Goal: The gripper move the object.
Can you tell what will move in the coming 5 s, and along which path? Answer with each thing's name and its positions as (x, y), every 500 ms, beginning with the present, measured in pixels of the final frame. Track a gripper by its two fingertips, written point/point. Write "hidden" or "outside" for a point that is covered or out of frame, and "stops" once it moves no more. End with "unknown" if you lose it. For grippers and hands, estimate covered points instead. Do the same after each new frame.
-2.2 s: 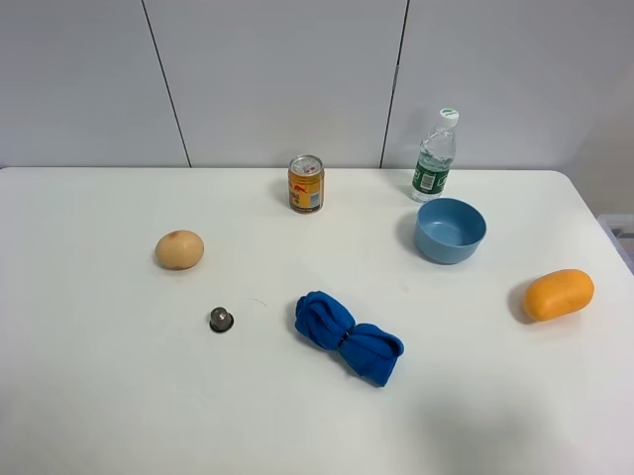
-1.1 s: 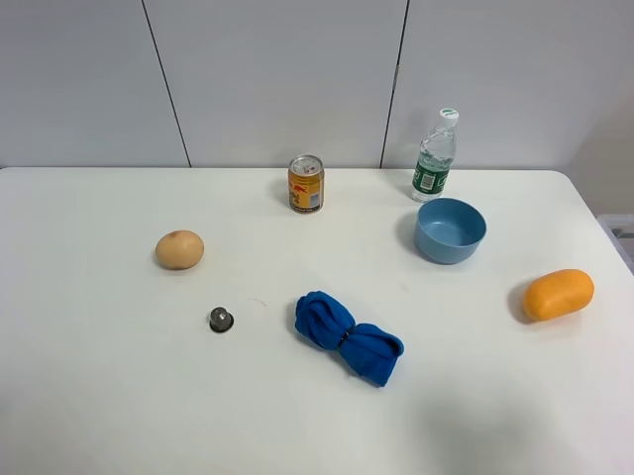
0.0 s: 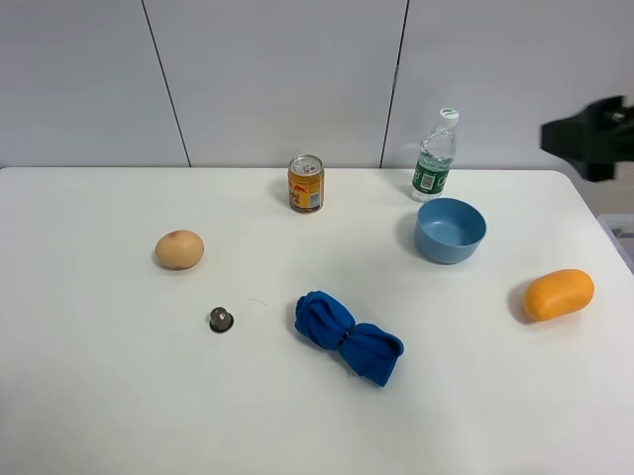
gold drink can: (306, 184) (306, 184) (306, 184) (306, 184) (306, 184) (306, 184) (306, 184) (306, 184) (303, 185) (299, 186) (303, 169)
black robot gripper: (543, 143)/(544, 129) (375, 119)/(374, 106) (306, 150)/(307, 136) (297, 176)/(300, 160) (290, 189)/(294, 171) (285, 199)/(290, 181) (279, 205)/(285, 186) (273, 206)/(281, 187) (271, 208)/(278, 188) (270, 209)/(277, 189) (271, 189)/(279, 170)

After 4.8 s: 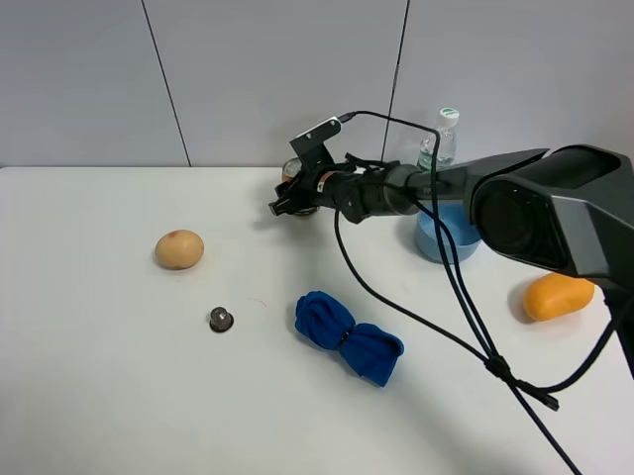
gold drink can: (301, 186) (313, 153) (349, 138) (401, 146) (460, 155) (598, 191) (599, 167) (541, 169) (538, 178) (535, 182) (531, 185)
black robot gripper: (271, 209)/(278, 190) (278, 168)/(286, 148) (308, 147)/(318, 125) (358, 155)/(366, 129) (414, 164)/(423, 135) (547, 199)/(563, 169) (549, 180)/(556, 162) (500, 181)/(511, 164) (499, 189)/(513, 172) (496, 192)/(512, 175) (493, 194)/(509, 178)

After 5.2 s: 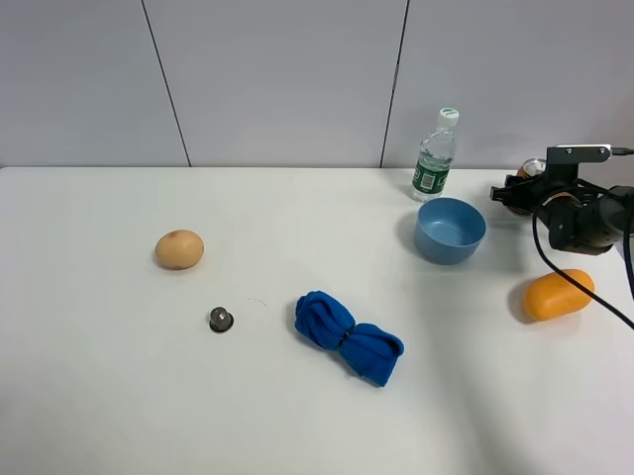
black robot gripper: (492, 195)/(508, 179) (491, 195)/(508, 176) (494, 186)/(507, 170) (544, 142)/(554, 126) (616, 117)/(626, 102) outside outside outside outside outside outside

